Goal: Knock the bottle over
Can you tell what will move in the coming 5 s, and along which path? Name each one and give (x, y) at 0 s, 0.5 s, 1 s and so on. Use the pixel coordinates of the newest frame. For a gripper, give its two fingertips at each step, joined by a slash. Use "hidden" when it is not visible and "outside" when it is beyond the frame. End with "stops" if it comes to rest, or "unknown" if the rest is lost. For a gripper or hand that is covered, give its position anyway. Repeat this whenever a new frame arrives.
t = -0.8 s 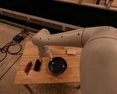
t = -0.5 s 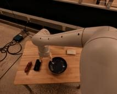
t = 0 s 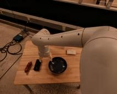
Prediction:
robot's right gripper: (41, 62)/(52, 61) (41, 62)/(52, 61) (41, 62)/(52, 61) (41, 62)/(52, 61) (41, 62)/(52, 61) (41, 59)/(52, 58) (39, 53)/(49, 52) (37, 51)/(46, 48) (38, 49)/(47, 45) (40, 47)/(48, 43) (40, 45)/(48, 41)

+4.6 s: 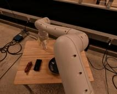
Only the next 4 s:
clear plastic bottle with white label: (44, 44) (44, 44) (44, 44) (44, 44) (44, 44) (44, 44) (44, 45) (41, 47) (41, 42)
robot's right gripper: (40, 47)/(48, 43) (40, 45)/(48, 41) (41, 43)/(49, 39) (40, 43)/(47, 39) (39, 41)/(46, 38) (38, 42)/(45, 39) (36, 45)/(44, 41) (35, 46)/(43, 43) (36, 46)/(45, 43)

